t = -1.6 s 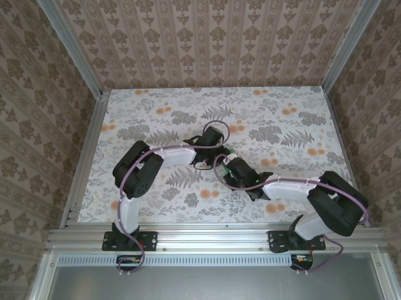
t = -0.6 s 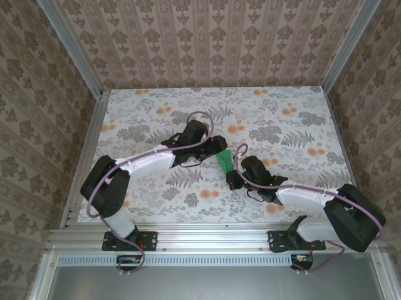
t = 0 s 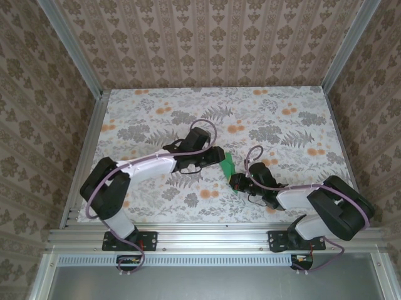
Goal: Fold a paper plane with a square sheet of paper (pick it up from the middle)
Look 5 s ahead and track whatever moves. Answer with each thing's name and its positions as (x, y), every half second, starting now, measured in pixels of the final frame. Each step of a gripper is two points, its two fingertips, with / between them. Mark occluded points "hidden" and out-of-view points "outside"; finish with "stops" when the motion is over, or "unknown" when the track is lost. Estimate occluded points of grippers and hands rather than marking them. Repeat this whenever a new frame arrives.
green folded paper: (227, 167) (231, 164) (235, 162) (237, 161) (237, 160) (238, 160) (236, 159) (234, 159) (231, 158) (228, 156) (224, 157)
robot's left gripper: (213, 160)/(222, 157) (226, 161)/(234, 158) (228, 161)/(236, 158) (229, 159)/(237, 156) (226, 157)/(235, 154) (216, 157)/(226, 153) (213, 159)/(224, 155) (215, 162)/(223, 159) (220, 161)/(226, 159) (215, 161)/(221, 159) (199, 164)/(205, 162)
robot's right gripper: (229, 179)/(229, 179) (232, 179)/(232, 179) (228, 175)/(235, 176) (231, 178)/(244, 174) (249, 158)/(263, 159) (242, 168)/(255, 171) (238, 170)/(250, 171) (236, 165)/(248, 168) (229, 166)/(239, 167) (230, 163)/(233, 164) (227, 166)/(227, 166)

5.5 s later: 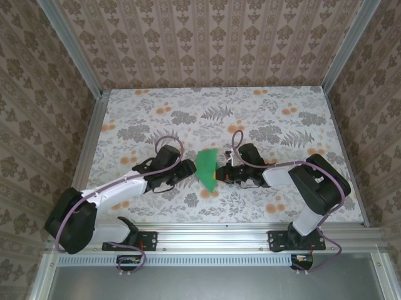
green folded paper: (207, 168) (204, 166) (204, 169) (211, 171) (214, 177) (215, 179) (213, 181) (212, 178) (210, 176) stops
robot's left gripper: (181, 175)/(193, 168) (191, 175)/(201, 167) (195, 169)/(199, 165) (202, 167)/(202, 167) (204, 170)/(204, 170) (204, 172)/(204, 172) (203, 174)/(210, 173) (200, 168)/(209, 165) (203, 169)/(205, 168) (202, 169)/(202, 169) (203, 170)/(203, 170)
robot's right gripper: (213, 177)/(213, 177) (210, 175)/(210, 175) (210, 178)/(210, 178) (212, 181)/(214, 182) (224, 176)/(232, 178) (215, 181)/(216, 181) (217, 184)/(218, 184) (216, 181)/(216, 181) (215, 179)/(216, 179) (220, 173)/(224, 171) (207, 192)/(213, 182)

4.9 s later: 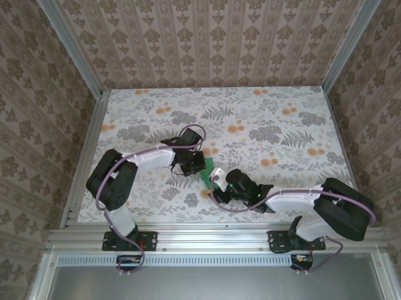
green folded paper: (209, 176) (209, 175) (209, 174) (210, 171) (213, 170) (216, 171) (217, 171) (220, 172) stops
robot's left gripper: (203, 170)/(203, 170) (203, 170)/(203, 170) (203, 170)/(203, 170) (195, 168)/(207, 162) (196, 164)/(205, 159) (208, 164)/(215, 162) (214, 165)/(220, 162) (215, 166)/(221, 164) (219, 163)/(225, 162) stops
robot's right gripper: (209, 190)/(216, 181) (207, 192)/(212, 183) (209, 185)/(211, 183) (216, 182)/(216, 182) (217, 180)/(218, 180) (219, 179)/(219, 179) (220, 180)/(221, 180) (223, 179)/(228, 181) (225, 178)/(233, 180) (222, 183)/(233, 178) (222, 182)/(232, 176)

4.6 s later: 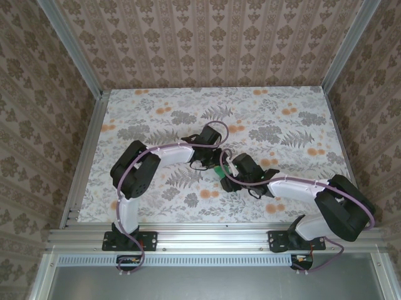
robot's left gripper: (220, 164)/(225, 162) (219, 165)/(225, 163) (220, 164)/(226, 163) (217, 156)/(227, 153) (220, 157)/(229, 155) (215, 159)/(219, 157) (218, 163)/(222, 161) (218, 165)/(222, 163) stops
robot's right gripper: (223, 182)/(233, 177) (223, 182)/(233, 177) (226, 180)/(229, 178) (224, 180)/(227, 179) (224, 180)/(227, 179) (224, 180)/(227, 179) (224, 180)/(227, 179) (223, 181)/(229, 180) (225, 185)/(231, 184) stops

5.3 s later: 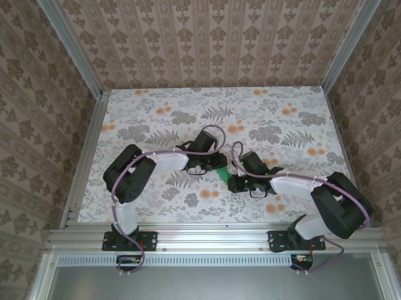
robot's left gripper: (221, 165)/(225, 164) (221, 166)/(225, 165) (221, 161)/(229, 159) (224, 164)/(231, 163) stops
robot's right gripper: (228, 186)/(229, 186) (229, 188)/(229, 188) (226, 186)/(227, 186) (226, 182)/(226, 182) (225, 181)/(229, 183) (226, 183)/(234, 183) (229, 183)/(233, 183) (230, 183)/(231, 183) (230, 178)/(232, 178) (227, 181)/(228, 181) (231, 180)/(231, 180)

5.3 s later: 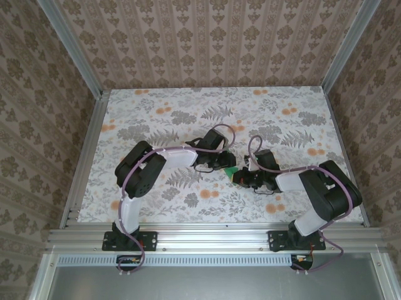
green folded paper: (230, 166) (229, 165) (227, 163) (225, 162) stops
robot's left gripper: (228, 166)/(234, 164) (227, 166)/(234, 164) (226, 165)/(233, 163) (226, 152)/(235, 150) (225, 154)/(232, 153) (222, 162)/(230, 161) (222, 162)/(229, 161) (221, 156)/(228, 155) (213, 147)/(220, 146) (206, 141)/(213, 139) (231, 164)/(235, 163)

